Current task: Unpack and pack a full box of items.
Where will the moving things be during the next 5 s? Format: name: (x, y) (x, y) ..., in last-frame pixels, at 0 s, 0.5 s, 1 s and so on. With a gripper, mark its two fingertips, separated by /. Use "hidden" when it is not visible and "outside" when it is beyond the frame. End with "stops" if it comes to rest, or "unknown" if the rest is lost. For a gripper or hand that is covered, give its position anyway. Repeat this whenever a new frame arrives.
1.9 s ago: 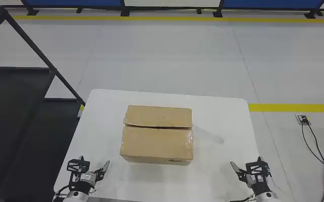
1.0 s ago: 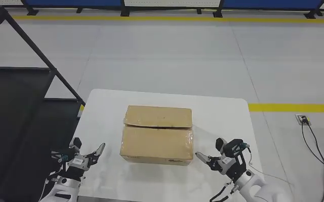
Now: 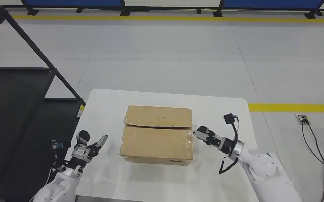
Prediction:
robot's left gripper: (83, 132)/(107, 136) (84, 132)/(108, 137) (84, 131)/(109, 135) (103, 139)/(125, 157) (109, 147)/(129, 170) (110, 147)/(130, 171) (111, 149)/(131, 173) (113, 150)/(133, 174) (112, 150)/(133, 175) (113, 151)/(133, 176) (105, 148)/(127, 171)
robot's right gripper: (194, 133)/(198, 130) (193, 135)/(192, 133) (204, 148)/(191, 140) (193, 194)/(185, 172) (206, 147)/(187, 150) (197, 138)/(183, 146) (188, 115)/(180, 127) (187, 95)/(182, 108) (173, 88)/(183, 98) (170, 89)/(185, 98) (167, 85)/(176, 96)

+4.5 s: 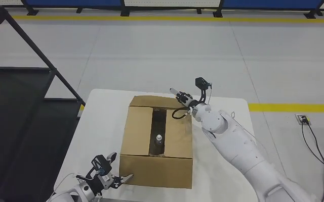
robot's left gripper: (113, 151)/(133, 176) (105, 148)/(127, 171) (82, 143)/(108, 162) (81, 141)/(109, 159) (83, 143)/(111, 161) (87, 144)/(116, 164) (88, 144)/(117, 164) (91, 143)/(119, 164) stops
robot's right gripper: (170, 89)/(185, 98) (167, 85)/(176, 96) (161, 102)/(167, 112) (142, 114)/(155, 124) (136, 112)/(147, 123) (130, 109)/(144, 117) (136, 111)/(154, 120) (144, 111)/(163, 119) (151, 109)/(168, 118) (136, 122)/(160, 127) (125, 122)/(149, 126)

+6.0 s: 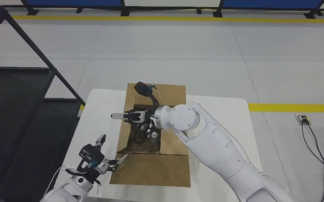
robot's left gripper: (101, 134)/(129, 155) (100, 131)/(129, 149) (88, 131)/(119, 144) (67, 134)/(100, 142) (75, 139)/(105, 146) (85, 141)/(113, 150) (87, 140)/(115, 150) (83, 140)/(112, 150) (74, 140)/(105, 151) (87, 139)/(118, 161) (118, 136)/(139, 161)
robot's right gripper: (111, 116)/(134, 118) (106, 119)/(127, 118) (110, 119)/(130, 117) (131, 112)/(146, 108) (151, 120)/(163, 114) (151, 120)/(163, 115) (135, 144)/(156, 121) (133, 143)/(153, 120) (137, 140)/(155, 116) (137, 129)/(160, 105) (155, 133)/(181, 110)

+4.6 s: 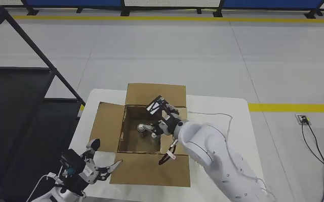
robot's left gripper: (94, 138)/(123, 162) (118, 135)/(139, 160) (129, 136)/(149, 162) (129, 136)/(148, 162) (129, 136)/(148, 162) (129, 136)/(148, 162) (129, 136)/(148, 162) (129, 136)/(148, 162) (133, 134)/(153, 158) (148, 135)/(163, 152) (157, 147)/(171, 157)
robot's right gripper: (142, 129)/(167, 105) (156, 133)/(181, 110) (189, 138)/(218, 123) (192, 141)/(219, 126) (189, 142)/(214, 129) (196, 131)/(224, 123) (201, 129)/(229, 123) (199, 132)/(227, 125) (206, 134)/(235, 128) (210, 136)/(239, 131) (209, 136)/(238, 130)

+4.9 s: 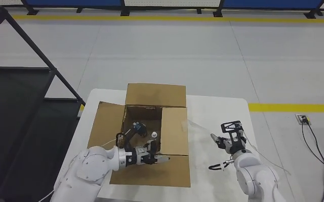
robot's left gripper: (155, 145)/(169, 159) (157, 142)/(171, 145) (163, 139)/(175, 138) (169, 129)/(182, 131) (184, 121)/(201, 123) (194, 119)/(215, 126) (194, 119)/(214, 125) (198, 124)/(219, 129) (201, 128)/(222, 131) (200, 117)/(217, 119) (176, 107)/(189, 112)
robot's right gripper: (209, 136)/(239, 130) (210, 137)/(239, 131) (208, 138)/(237, 130) (212, 137)/(241, 131) (220, 139)/(250, 136) (226, 141)/(257, 140) (219, 138)/(249, 134) (230, 136)/(263, 135) (234, 139)/(268, 139) (231, 137)/(265, 135) (218, 129)/(254, 121)

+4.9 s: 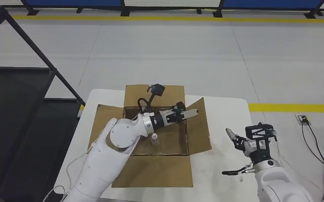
clear bottle with white cap: (154, 139) (154, 139) (154, 139) (154, 139) (154, 139) (155, 137) (158, 126) (196, 116) (226, 125) (232, 135) (234, 136)
robot's left gripper: (183, 107)/(197, 112) (139, 113)/(148, 122) (110, 133)/(115, 141) (108, 131)/(108, 133) (73, 124)/(59, 118) stops
robot's right gripper: (223, 131)/(260, 124) (185, 132)/(219, 108) (145, 134)/(167, 106) (144, 139)/(163, 112) (143, 146)/(161, 123) (146, 145)/(158, 132) (148, 130)/(152, 125) (198, 104)/(206, 101) (228, 121)/(234, 120) (231, 133)/(236, 133) (224, 133)/(249, 132)

